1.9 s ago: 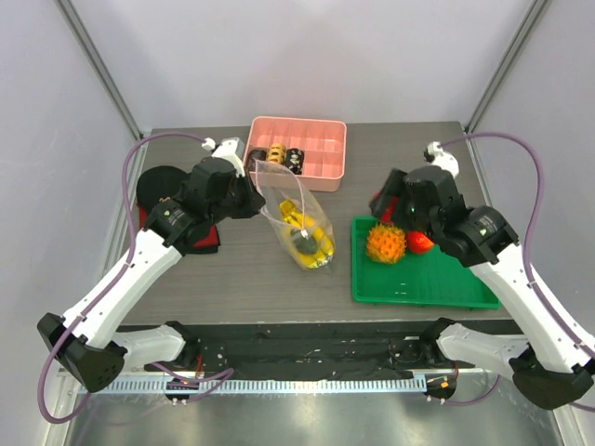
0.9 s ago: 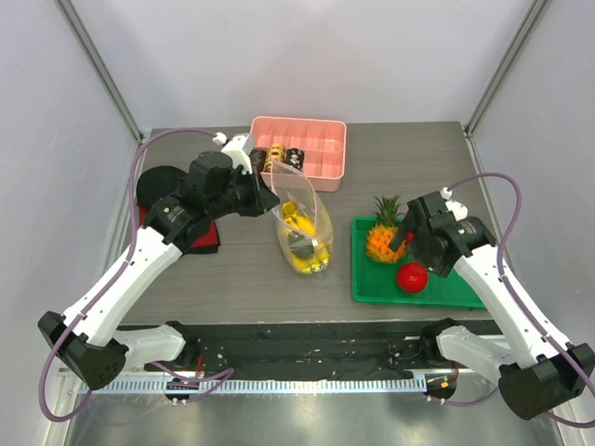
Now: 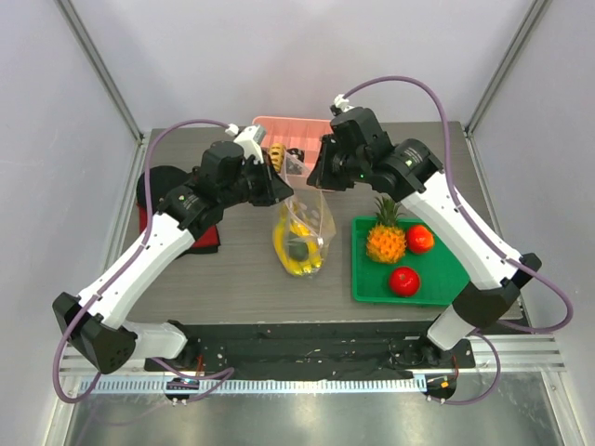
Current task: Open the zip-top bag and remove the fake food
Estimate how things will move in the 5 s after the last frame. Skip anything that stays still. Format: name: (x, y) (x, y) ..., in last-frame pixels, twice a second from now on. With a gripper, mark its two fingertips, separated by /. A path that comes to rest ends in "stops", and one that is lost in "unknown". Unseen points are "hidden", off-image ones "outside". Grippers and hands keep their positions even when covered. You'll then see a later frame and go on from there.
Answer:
clear zip-top bag: (303, 218) (305, 220) (302, 221) (299, 223) (299, 227) (295, 233) (291, 236) (288, 237) (289, 236) (297, 231) (297, 229)
yellow banana bunch: (295, 242) (295, 242) (289, 242) (286, 243) (288, 245) (286, 247) (284, 250) (284, 252) (288, 251) (297, 245) (297, 240)
dark green avocado: (297, 248) (299, 247) (298, 244) (297, 242) (298, 243) (296, 243) (293, 244) (289, 244) (289, 238) (293, 225) (314, 193)
robot's left gripper: (292, 190)/(292, 190) (294, 189)/(294, 189) (288, 189)/(288, 189) (292, 190)/(292, 190) (291, 191)/(291, 191) (285, 203)/(285, 203) (282, 204)/(282, 204) (278, 215)/(278, 215) (274, 218)/(274, 218) (270, 217)/(270, 217) (269, 216)/(269, 216)
robot's right gripper: (310, 181)/(310, 181) (304, 196)/(304, 196) (313, 194)/(313, 194) (292, 202)/(292, 202) (297, 216)/(298, 216) (292, 238)/(305, 237) (284, 241)/(296, 239) (273, 245)/(294, 239) (277, 245)/(295, 240) (278, 220)/(298, 217) (270, 203)/(290, 200)

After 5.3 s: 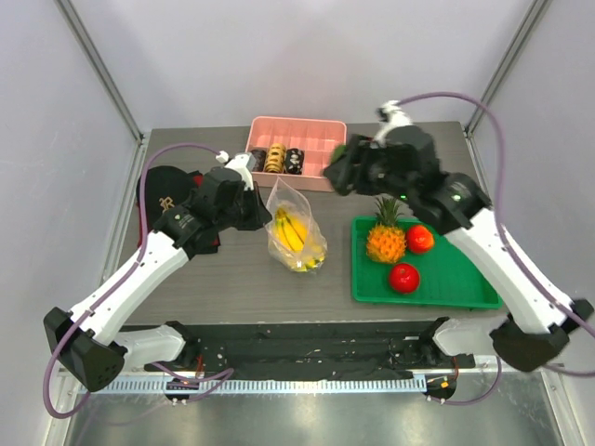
dark green avocado: (340, 158) (430, 233) (439, 266) (441, 273) (441, 273) (442, 275) hidden hidden hidden hidden hidden
robot's left gripper: (271, 216)/(271, 216) (272, 214)/(272, 214) (273, 212)/(273, 212) (275, 208)/(275, 208) (277, 207)/(277, 207) (280, 201)/(280, 201) (283, 199)/(283, 199) (285, 201)/(285, 201) (289, 200)/(289, 200) (285, 205)/(285, 205) (293, 208)/(293, 208)
robot's right gripper: (325, 172)/(346, 176) (432, 231)/(451, 246) (426, 255)/(452, 274) (404, 203)/(436, 220) (302, 176)/(326, 178) (290, 189)/(290, 189) (288, 202)/(288, 202) (301, 207)/(301, 207) (300, 215)/(300, 215) (289, 229)/(289, 229) (287, 226)/(287, 226)

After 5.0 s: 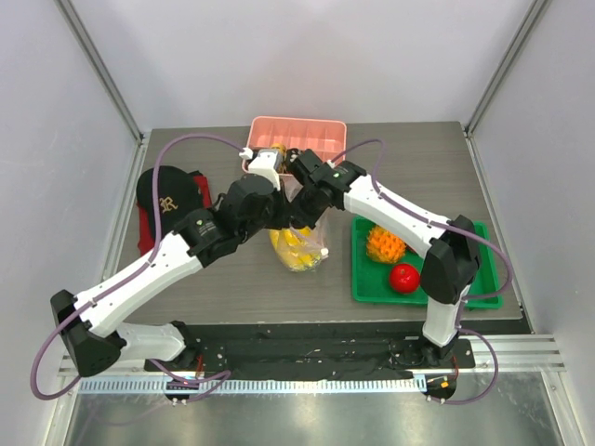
clear zip-top bag: (300, 232) (300, 230) (299, 228) (296, 222) (296, 221) (299, 223) (303, 224) (305, 224) (312, 220) (314, 221) (310, 224)
yellow banana bunch: (295, 243) (295, 243) (294, 242) (292, 241) (293, 241) (297, 242) (304, 242) (308, 240) (314, 236) stops
robot's left gripper: (293, 208)/(293, 208) (297, 211)/(297, 211) (271, 215)/(279, 216) (237, 214)/(238, 214) (258, 213)/(258, 213) (274, 212)/(275, 211) (277, 216)/(277, 216) (273, 222)/(273, 222) (272, 236)/(273, 236) (277, 237)/(278, 237) (284, 243)/(285, 242)
robot's right gripper: (287, 226)/(287, 226) (285, 220)/(285, 220) (277, 222)/(287, 223) (272, 219)/(288, 221) (267, 222)/(285, 224) (266, 220)/(286, 221) (275, 224)/(299, 222) (278, 224)/(295, 222) (285, 223)/(299, 220) (301, 227)/(307, 226) (298, 245)/(304, 243)

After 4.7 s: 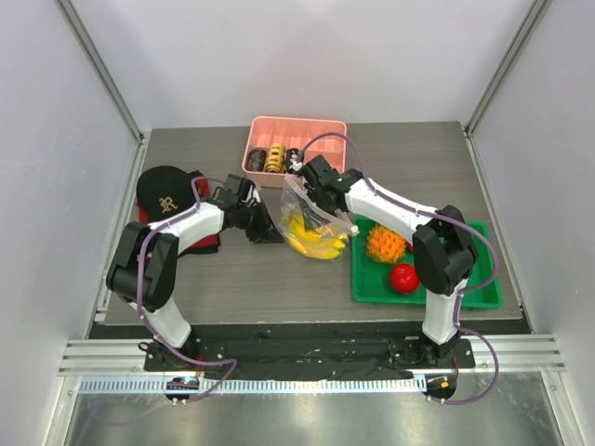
clear zip-top bag: (314, 221) (308, 226) (312, 223) (312, 222) (308, 222) (305, 222) (308, 225) (311, 227) (311, 234) (313, 239) (313, 241)
yellow banana bunch: (314, 237) (313, 240) (314, 237) (314, 237) (311, 236) (308, 236) (310, 239) (312, 243) (315, 247) (317, 250) (318, 251)
robot's left gripper: (283, 241)/(283, 240) (282, 244)/(283, 243) (276, 236)/(277, 235) (283, 225)/(284, 225) (285, 227)/(285, 227) (280, 232)/(281, 231) (280, 228)/(281, 227) (269, 236)/(272, 234) (289, 259)/(291, 258) stops
robot's right gripper: (306, 230)/(312, 228) (287, 248)/(296, 245) (296, 235)/(307, 232) (296, 227)/(306, 224) (292, 230)/(305, 224) (294, 230)/(300, 227) (297, 237)/(305, 234) (299, 233)/(312, 228) (303, 254)/(308, 252) (301, 257)/(313, 251) (300, 261)/(314, 252)

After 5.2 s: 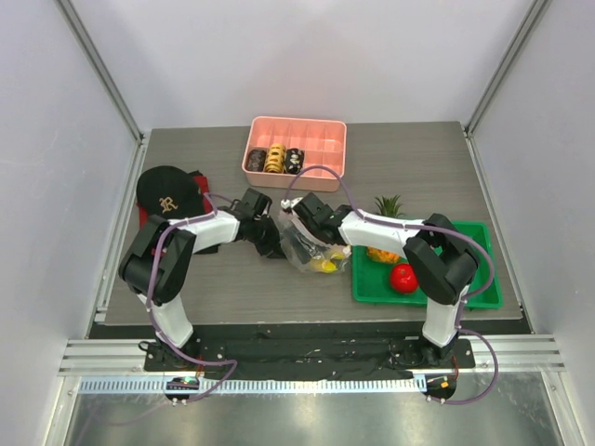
clear zip-top bag: (312, 242) (314, 227) (318, 210) (316, 206) (317, 204) (318, 202) (312, 218) (299, 233) (298, 235) (296, 237) (293, 240)
yellow banana bunch: (318, 252) (313, 238) (310, 225) (304, 223) (304, 219) (315, 207) (315, 213) (289, 242) (286, 242) (281, 243) (275, 246)
robot's left gripper: (289, 256)/(291, 254) (254, 240)/(268, 229) (266, 209)/(272, 190) (275, 207)/(277, 190) (279, 199)/(280, 199) (271, 212)/(271, 212) (266, 225)/(266, 225) (245, 224)/(266, 213) (260, 224)/(267, 220) (270, 251)/(277, 247) (264, 241)/(269, 239)
robot's right gripper: (301, 261)/(313, 253) (298, 246)/(306, 242) (295, 233)/(302, 233) (287, 222)/(293, 224) (285, 219)/(291, 222) (303, 204)/(311, 205) (314, 200)/(323, 201) (320, 192)/(320, 192) (318, 211)/(319, 211) (307, 231)/(314, 231) (302, 234)/(313, 234)

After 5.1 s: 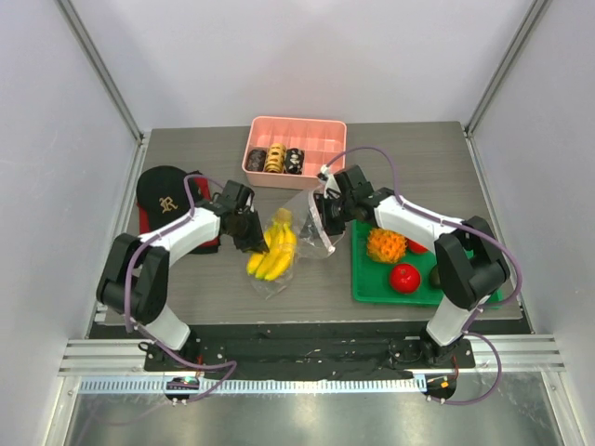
clear zip-top bag: (292, 241) (289, 244) (288, 243) (289, 238) (296, 236) (304, 239) (318, 244) (324, 238) (324, 228) (306, 233) (296, 232)
yellow banana bunch: (273, 247) (278, 246) (281, 244) (287, 234) (294, 232) (301, 236) (313, 239) (312, 217) (309, 207) (296, 209) (296, 198)
robot's left gripper: (264, 251)/(268, 250) (275, 251)/(277, 250) (278, 251)/(280, 250) (271, 236)/(290, 229) (285, 209)/(303, 197) (291, 199)/(291, 199) (286, 205)/(286, 205) (293, 212)/(293, 212) (297, 204)/(297, 204) (301, 209)/(301, 209) (302, 211)/(303, 210)
robot's right gripper: (301, 236)/(313, 236) (292, 248)/(305, 249) (291, 240)/(299, 239) (298, 229)/(307, 228) (307, 232)/(316, 230) (311, 227)/(321, 224) (326, 230)/(336, 226) (327, 205)/(338, 202) (322, 190)/(332, 184) (310, 197)/(321, 195) (308, 195)/(317, 197)

